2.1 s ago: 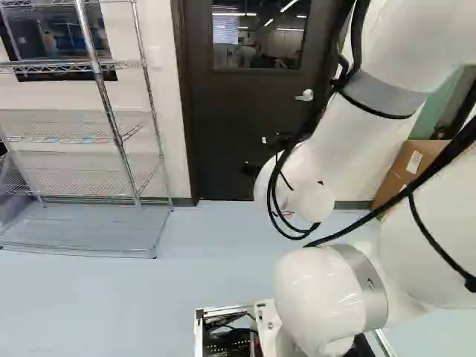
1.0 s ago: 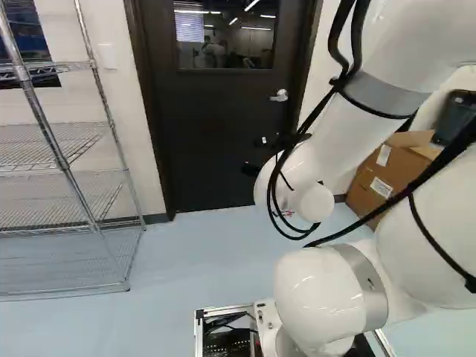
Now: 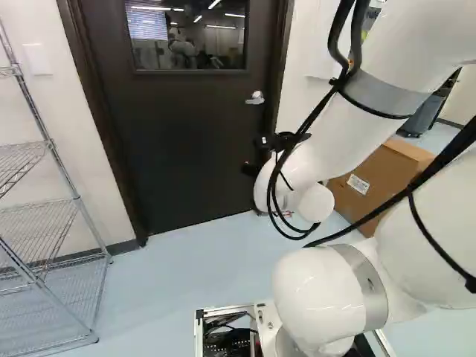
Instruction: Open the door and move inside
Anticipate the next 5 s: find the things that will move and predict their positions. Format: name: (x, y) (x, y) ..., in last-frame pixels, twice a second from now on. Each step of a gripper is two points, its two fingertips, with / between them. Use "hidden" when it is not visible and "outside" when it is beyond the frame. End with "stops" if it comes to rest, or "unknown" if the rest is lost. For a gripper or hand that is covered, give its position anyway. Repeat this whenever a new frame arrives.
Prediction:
dark door with window and silver handle: (184, 106) (182, 108) (180, 112) (178, 114) (175, 117) stops
robot's right gripper: (246, 162)/(278, 160) (246, 162)/(278, 160) (246, 162)/(278, 160) (246, 162)/(278, 160) (246, 162)/(278, 160) (245, 156)/(277, 155) (240, 143)/(271, 141) (234, 130)/(264, 129) (230, 119)/(259, 118) (228, 108)/(258, 108) (228, 102)/(257, 101)

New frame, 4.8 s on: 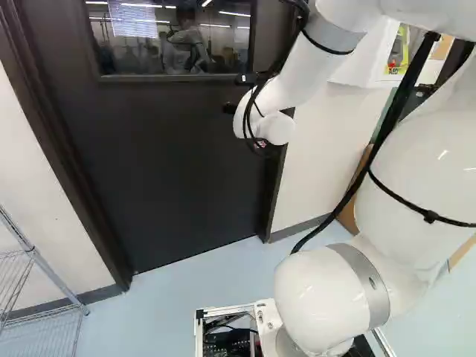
robot's right gripper: (228, 102)/(258, 102) (228, 102)/(257, 102) (228, 106)/(257, 105) (228, 114)/(256, 113) (227, 123)/(255, 121) (227, 130)/(255, 129) (227, 137)/(254, 135) (228, 135)/(255, 133) (228, 129)/(257, 128) (228, 121)/(258, 120) (229, 113)/(259, 112)

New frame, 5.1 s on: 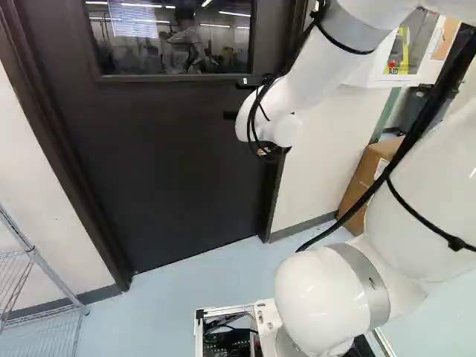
robot's right gripper: (229, 111)/(259, 110) (229, 102)/(260, 101) (231, 100)/(261, 100) (232, 102)/(261, 102) (232, 110)/(261, 110) (232, 119)/(260, 118) (232, 126)/(259, 126) (232, 130)/(259, 130) (236, 127)/(262, 131) (230, 123)/(255, 128) (223, 121)/(248, 124)

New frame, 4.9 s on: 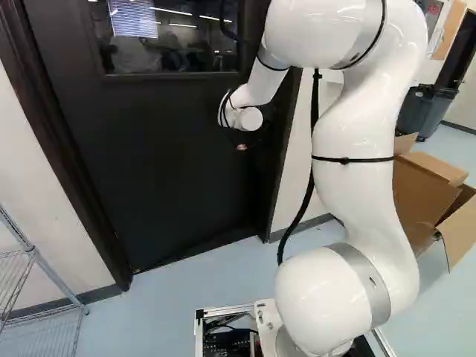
dark door with window and silver handle: (166, 116) (161, 115) (156, 112) (154, 111) stops
robot's right gripper: (225, 121)/(249, 125) (214, 119)/(238, 121) (200, 120)/(223, 117) (192, 119)/(215, 116) (196, 121)/(219, 118) (202, 123)/(226, 120) (203, 127)/(228, 123) (208, 130)/(234, 126) (213, 135)/(239, 129) (219, 140)/(246, 132) (227, 144)/(254, 135)

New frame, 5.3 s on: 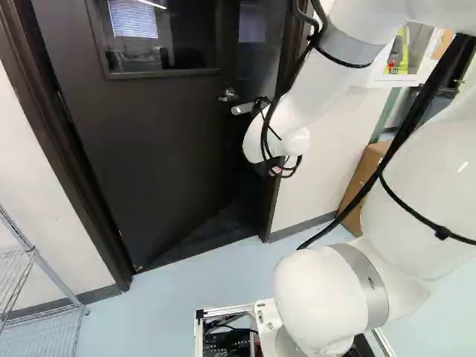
dark door with window and silver handle: (152, 111) (151, 112) (150, 113) (151, 115) (153, 118) (155, 121) (158, 124) stops
robot's right gripper: (228, 144)/(255, 135) (228, 144)/(255, 135) (228, 144)/(255, 135) (228, 144)/(255, 135) (228, 144)/(255, 135) (228, 144)/(255, 135) (228, 144)/(255, 135) (228, 144)/(255, 135) (226, 144)/(254, 135) (221, 140)/(249, 133) (213, 136)/(241, 132)

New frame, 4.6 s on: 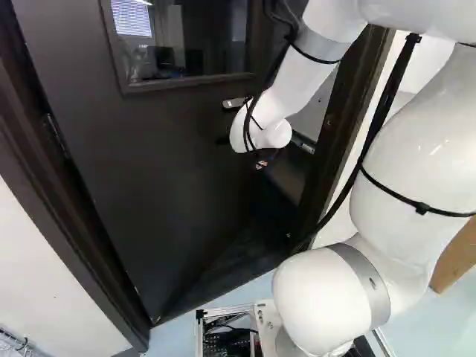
dark door with window and silver handle: (162, 128) (158, 127) (154, 125) (149, 124) (144, 123) (138, 122) (132, 122) (128, 121) (125, 121) (123, 121) (115, 121)
robot's right gripper: (220, 138)/(247, 133) (211, 136)/(238, 132) (200, 137)/(227, 131) (188, 138)/(216, 131) (176, 139)/(204, 131) (164, 141)/(191, 131) (153, 144)/(180, 131) (147, 146)/(173, 131) (147, 146)/(173, 131) (141, 146)/(166, 129) (133, 142)/(158, 127)

